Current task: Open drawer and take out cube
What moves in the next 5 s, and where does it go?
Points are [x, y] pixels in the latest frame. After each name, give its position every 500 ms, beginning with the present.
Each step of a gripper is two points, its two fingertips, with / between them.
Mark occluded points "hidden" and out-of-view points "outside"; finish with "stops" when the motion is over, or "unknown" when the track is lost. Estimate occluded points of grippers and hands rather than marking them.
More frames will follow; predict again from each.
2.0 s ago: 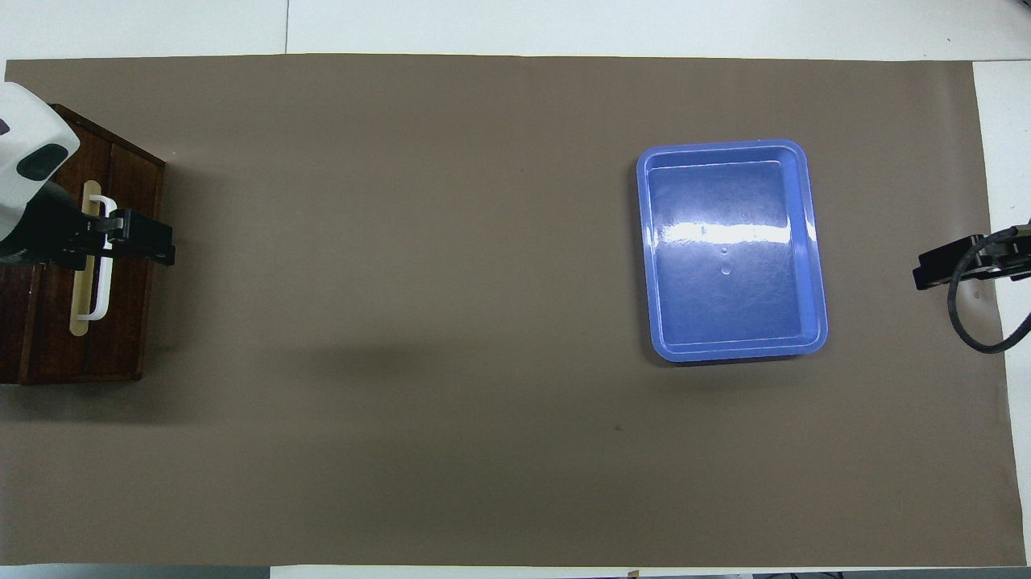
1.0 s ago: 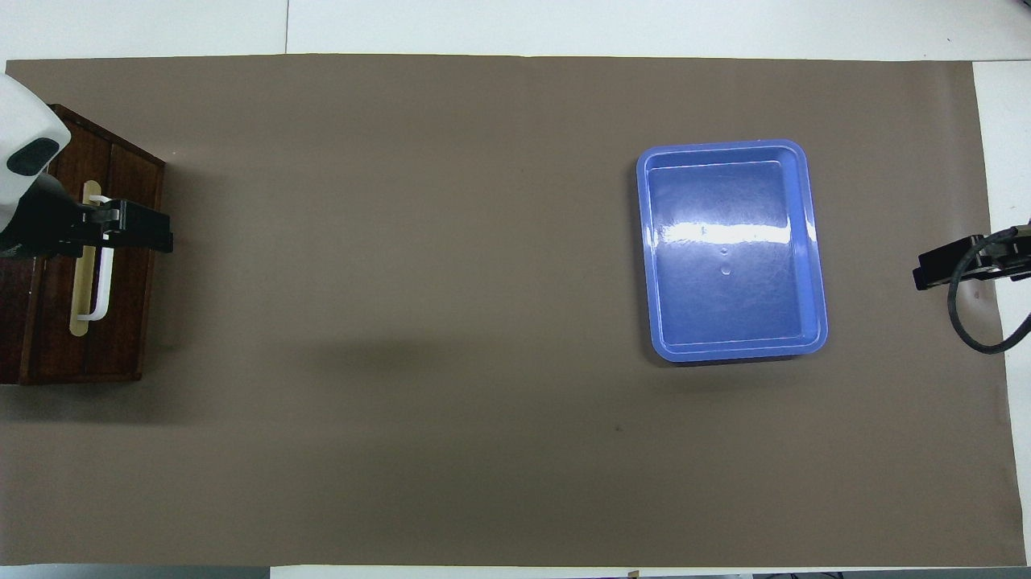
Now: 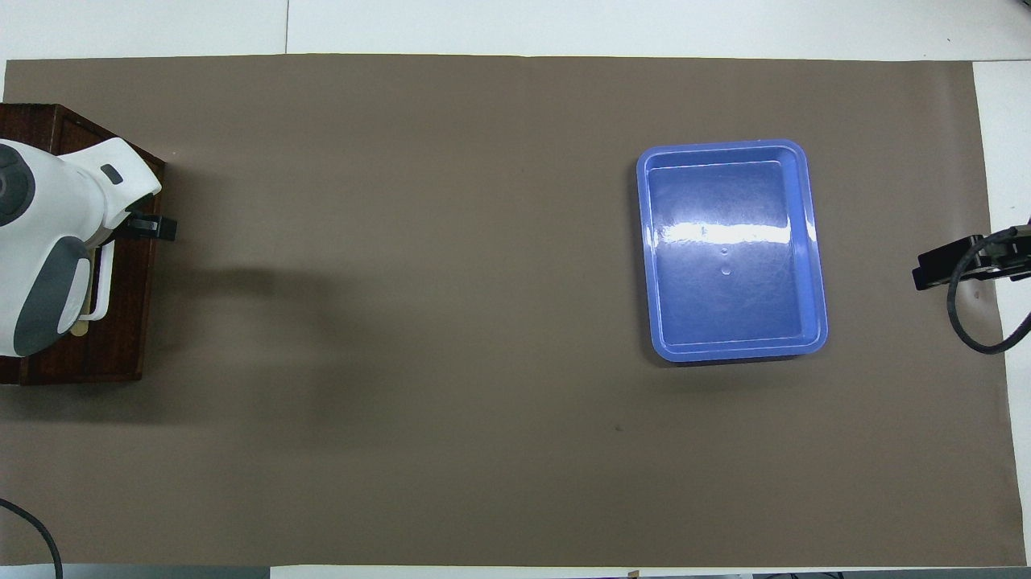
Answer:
wooden drawer with white handle: [29, 253] [29, 253] [35, 252] [69, 251] [107, 253] [137, 256] [144, 257] [136, 255] stops
robot's left gripper: [153, 227]/[76, 216] [157, 224]/[81, 212] [176, 239]/[105, 225] [237, 232]/[169, 223] [280, 234]/[213, 229] [312, 240]/[247, 236] [315, 241]/[251, 238] [295, 237]/[226, 236] [263, 219]/[188, 227] [94, 198]/[28, 250] [103, 216]/[88, 284]

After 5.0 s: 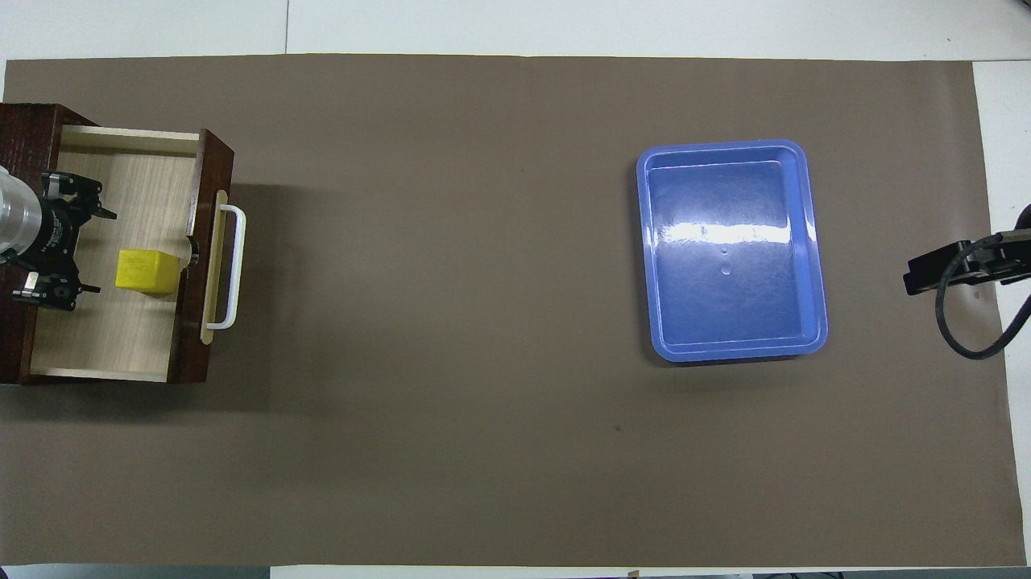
yellow cube: [147, 270] [147, 270] [143, 266] [181, 240] [350, 269] [439, 297] [444, 295] stops
robot's left gripper: [103, 216]/[88, 284] [126, 235]/[121, 300] [125, 247]/[124, 285] [134, 216]/[136, 258] [326, 247]/[333, 287] [414, 283]/[422, 321] [419, 282]/[428, 320] stops
robot's right gripper: [999, 273]/[912, 283] [987, 278]/[900, 284] [924, 303]/[841, 289] [813, 327]/[745, 286] [649, 324]/[608, 263] [547, 326]/[528, 257] [514, 334]/[500, 267] [495, 329]/[484, 264] [478, 323]/[470, 258] [459, 336]/[449, 270] [461, 333]/[451, 268]

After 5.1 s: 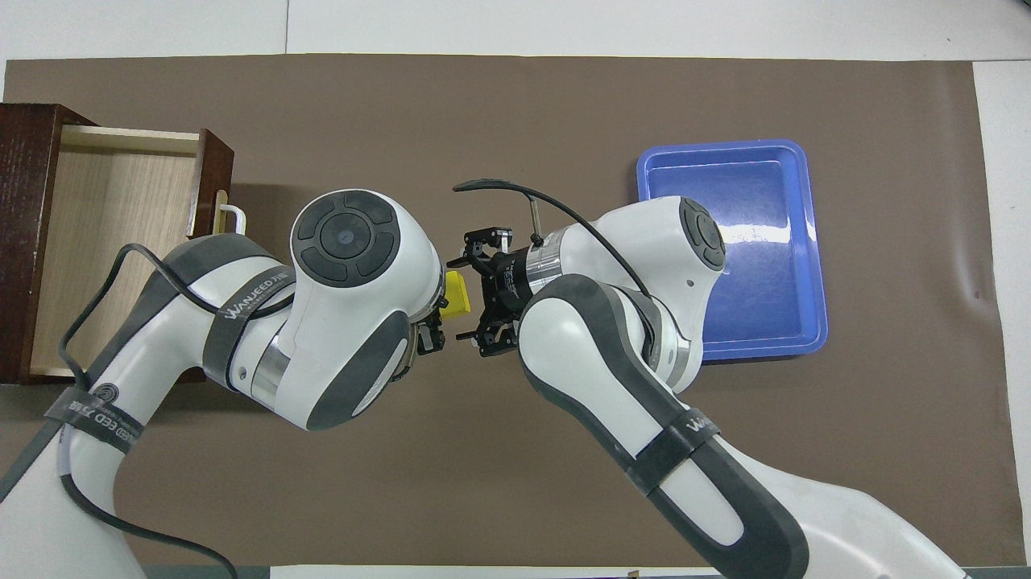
wooden drawer with white handle: [132, 254] [132, 254] [132, 254] [132, 254] [132, 254] [129, 254] [107, 253] [56, 253] [30, 253] stops
yellow cube: [448, 294] [448, 294] [448, 296] [446, 296] [448, 288] [536, 231] [642, 197] [688, 200] [689, 223] stops
robot's left gripper: [422, 281]/[432, 318] [422, 281]/[431, 318] [423, 282]/[432, 319] [410, 269]/[421, 319] [303, 223]/[309, 288] [210, 203]/[204, 268] [188, 202]/[178, 267] [99, 204]/[83, 269] [83, 205]/[66, 270] [138, 224]/[87, 284] [151, 273]/[70, 311]
robot's right gripper: [461, 333]/[452, 268] [459, 333]/[450, 271] [455, 317]/[449, 278] [453, 317]/[447, 278] [456, 309]/[450, 269] [532, 255]/[529, 215] [650, 215]/[650, 178] [692, 219]/[694, 185] [687, 243]/[690, 211] [685, 257]/[687, 209] [688, 253]/[685, 197]

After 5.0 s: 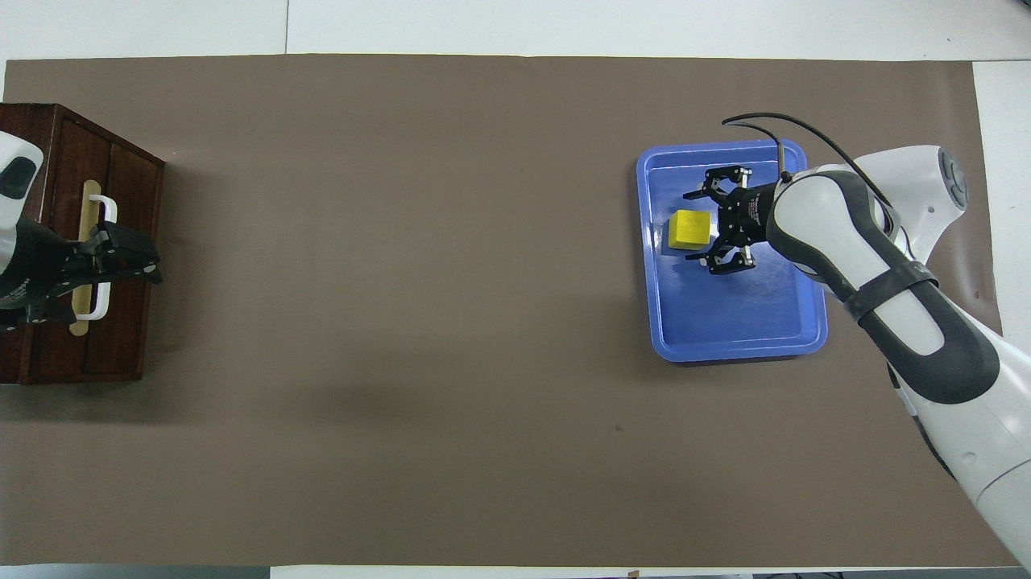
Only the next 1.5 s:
robot's left gripper: [151, 273]/[70, 311] [166, 266]/[83, 285] stops
robot's right gripper: [687, 253]/[685, 198] [735, 244]/[713, 182] [840, 241]/[775, 208] [953, 232]/[868, 239]

